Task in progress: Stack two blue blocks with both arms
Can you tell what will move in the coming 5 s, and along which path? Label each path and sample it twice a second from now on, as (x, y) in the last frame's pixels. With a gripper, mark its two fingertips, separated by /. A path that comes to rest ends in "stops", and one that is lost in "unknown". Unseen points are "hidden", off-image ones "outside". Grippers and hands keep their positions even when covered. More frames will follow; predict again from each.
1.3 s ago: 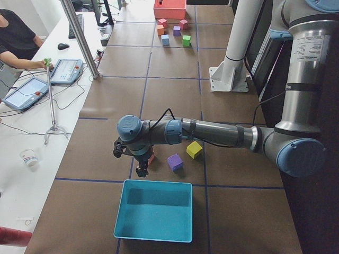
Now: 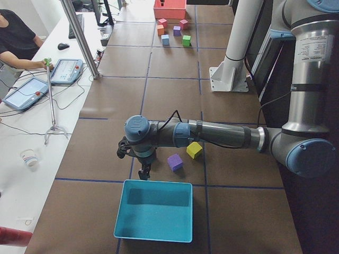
light blue block: (165, 40) (165, 40) (165, 40) (165, 40) (165, 40) (165, 40) (164, 41) (162, 42) (160, 55) (160, 72) (161, 75)
robot's left gripper: (149, 177)/(154, 159) (150, 177)/(156, 159) (150, 177)/(156, 159) (150, 176)/(156, 158) (150, 173)/(157, 155) (150, 171)/(156, 153) (150, 168)/(157, 151) (150, 166)/(157, 148) (149, 163)/(156, 145) (149, 159)/(156, 142) (149, 158)/(156, 141)
robot's right gripper: (162, 6)/(163, 2) (163, 11)/(163, 7) (162, 23)/(162, 18) (163, 32)/(162, 27) (164, 37)/(163, 32) (164, 40)/(164, 34) (166, 42)/(165, 37) (164, 42)/(164, 39) (161, 54)/(161, 51) (159, 72)/(160, 69) (161, 77)/(162, 74)

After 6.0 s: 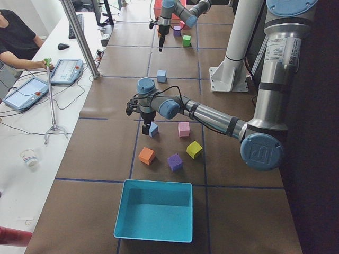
light blue block: (151, 129) (151, 129) (151, 129) (151, 129) (151, 129) (151, 128) (152, 127) (152, 98) (155, 77) (160, 70) (161, 69)
robot's left gripper: (148, 136)/(152, 123) (138, 127)/(148, 117) (139, 130)/(150, 122) (143, 130)/(152, 120) (146, 132)/(156, 123) (149, 134)/(158, 125) (149, 125)/(154, 118) (150, 94)/(152, 88) (160, 78)/(161, 73) (162, 74)/(163, 69) (162, 74)/(163, 69)
robot's right gripper: (159, 52)/(161, 47) (159, 49)/(160, 44) (159, 49)/(160, 44) (160, 49)/(161, 44) (160, 50)/(161, 45) (161, 51)/(162, 45) (160, 50)/(161, 45) (158, 43)/(159, 38) (156, 40)/(157, 34) (155, 40)/(156, 34) (154, 42)/(155, 36)

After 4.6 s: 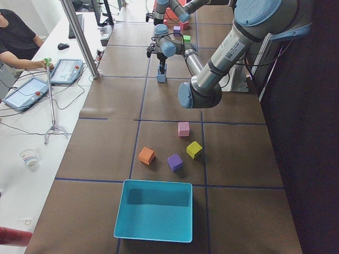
robot's left gripper: (162, 74)/(163, 69) (162, 74)/(163, 69) (162, 75)/(163, 70) (161, 74)/(162, 70) (162, 75)/(163, 70) (162, 75)/(163, 69) (161, 66)/(164, 57) (148, 73)/(153, 64) (131, 118)/(141, 106) (123, 158)/(132, 140) (122, 164)/(130, 145)
robot's right gripper: (155, 41)/(156, 35) (154, 42)/(155, 36) (154, 42)/(155, 36) (154, 42)/(155, 36) (154, 42)/(155, 36) (154, 42)/(155, 36) (154, 41)/(155, 35) (149, 25)/(151, 20) (154, 6)/(154, 1) outside outside

